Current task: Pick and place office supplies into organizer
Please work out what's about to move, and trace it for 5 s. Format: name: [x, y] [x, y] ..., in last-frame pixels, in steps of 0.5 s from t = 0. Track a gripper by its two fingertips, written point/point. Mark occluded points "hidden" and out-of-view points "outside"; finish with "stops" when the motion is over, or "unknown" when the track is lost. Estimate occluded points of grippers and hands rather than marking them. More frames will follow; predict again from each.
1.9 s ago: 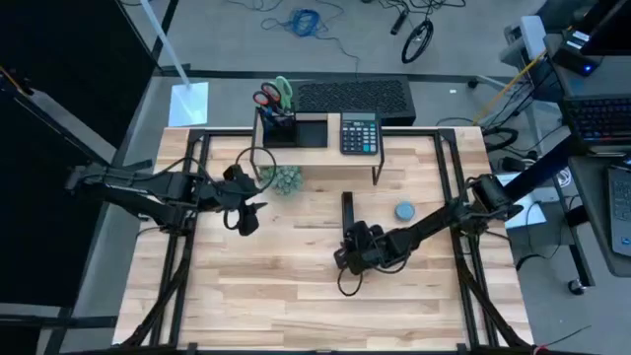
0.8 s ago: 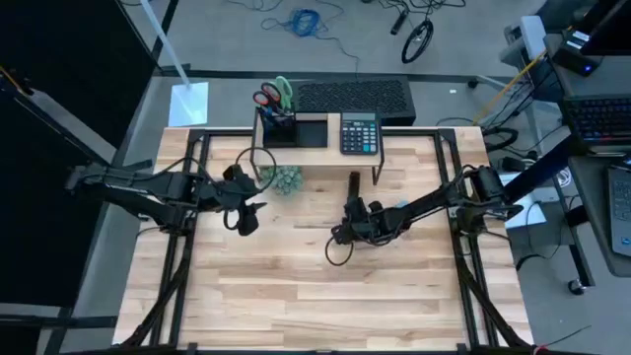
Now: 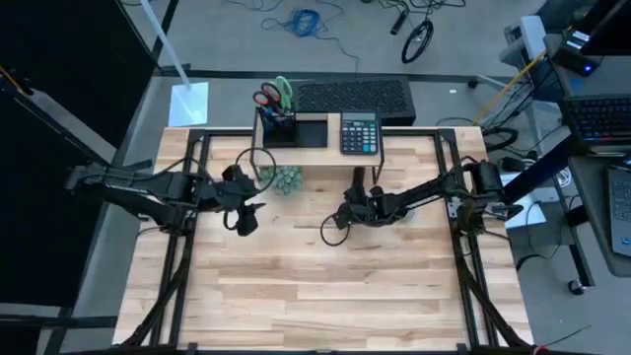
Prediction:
black stapler: [359, 177] [360, 174] [362, 170] [363, 170] stops
right gripper: [353, 183]/[363, 183] [355, 179]/[365, 179] [356, 176]/[367, 176] [354, 175]/[371, 175] [356, 192]/[369, 192] [359, 202]/[367, 201] [361, 199]/[365, 197] [360, 190]/[364, 189] [361, 185]/[365, 185] [362, 181]/[366, 181] [361, 177]/[365, 177]

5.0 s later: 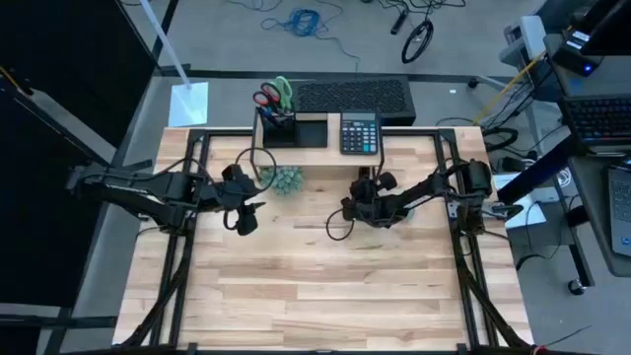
right gripper: [361, 177]/[365, 177] [359, 175]/[363, 175] [360, 184]/[364, 184] [364, 191]/[368, 190] [379, 191]/[385, 188] [393, 188]/[404, 180] [390, 191]/[401, 180] [396, 197]/[405, 185] [409, 209]/[413, 192] [406, 216]/[407, 197] [404, 219]/[404, 201]

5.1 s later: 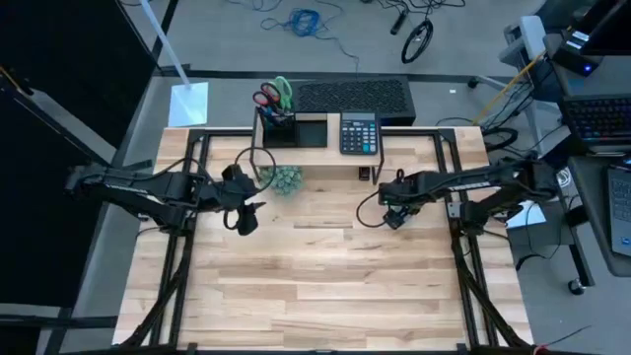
round blue container: [404, 211] [404, 211] [383, 190] [360, 167] [329, 141] [313, 129] stops
right gripper: [404, 220]/[403, 201] [404, 219]/[403, 203] [385, 198]/[382, 182] [362, 176]/[360, 160] [328, 149]/[332, 134] [310, 137]/[317, 121] [309, 135]/[315, 119] [309, 136]/[315, 120] [309, 138]/[317, 119] [309, 138]/[317, 118] [314, 131]/[322, 112]

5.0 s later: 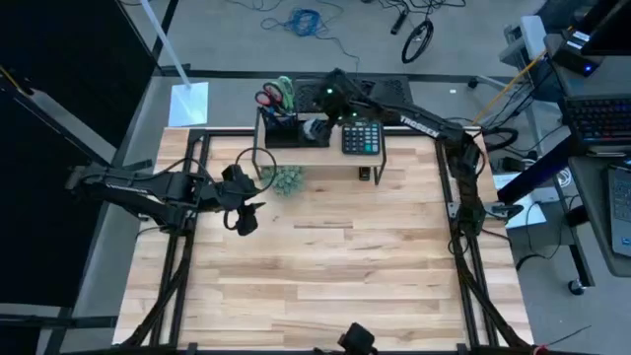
green potted plant: [282, 176] [282, 176] [282, 176] [282, 176] [282, 176] [282, 176] [282, 176] [281, 175] [281, 176] [283, 179] [287, 187]
right gripper: [314, 131]/[322, 112] [325, 152]/[329, 133] [336, 173]/[336, 155] [337, 198]/[345, 182] [325, 212]/[333, 193] [302, 201]/[310, 183] [290, 194]/[299, 176] [290, 188]/[295, 179] [292, 188]/[295, 184] [293, 194]/[295, 190] [295, 204]/[297, 199]

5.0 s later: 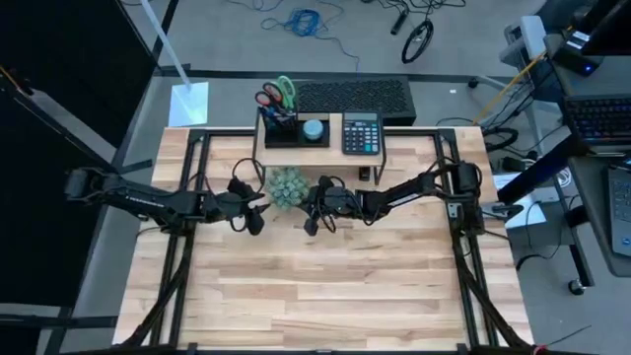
green potted plant: [287, 187] [289, 189] [289, 189] [289, 189] [290, 194] [292, 206] [294, 210] [295, 211] stops
left gripper: [271, 204]/[266, 195] [272, 207]/[267, 197] [272, 205]/[268, 194] [275, 208]/[271, 193] [277, 210]/[274, 195] [277, 221]/[276, 205] [278, 224]/[277, 207] [280, 225]/[278, 207] [282, 226]/[281, 209] stops
right gripper: [295, 204]/[297, 199] [307, 218]/[312, 201] [303, 202]/[310, 184] [299, 203]/[305, 184] [296, 212]/[302, 192] [294, 227]/[299, 207] [295, 231]/[300, 211] [297, 232]/[301, 212] [298, 232]/[302, 212] [300, 232]/[304, 213] [303, 232]/[305, 214]

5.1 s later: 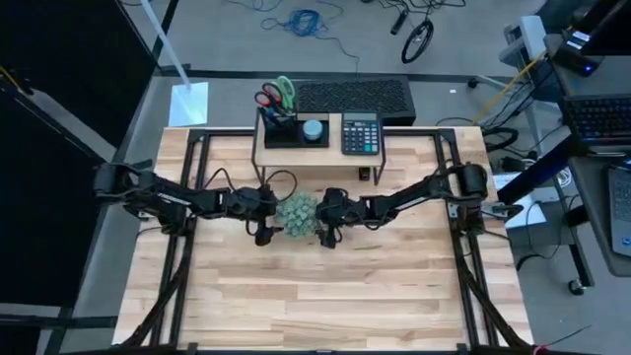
green potted plant: [299, 215] [305, 219] [313, 225] [322, 232] [331, 239] [341, 247] [354, 253] [371, 262] [387, 267] [395, 271] [394, 273]
left gripper: [286, 229]/[284, 211] [293, 233]/[291, 215] [301, 238]/[300, 220] [310, 244]/[310, 226] [319, 249]/[319, 232] [328, 254]/[332, 237] [340, 260]/[345, 243] [356, 267]/[362, 249] [371, 273]/[378, 254] [378, 277]/[386, 259] [376, 278]/[384, 260]
right gripper: [304, 232]/[306, 214] [309, 234]/[311, 217] [316, 238]/[317, 222] [324, 244]/[324, 228] [332, 249]/[331, 234] [342, 255]/[340, 240] [355, 262]/[354, 247] [369, 271]/[373, 255] [383, 277]/[389, 262] [389, 281]/[397, 266] [389, 283]/[397, 268]

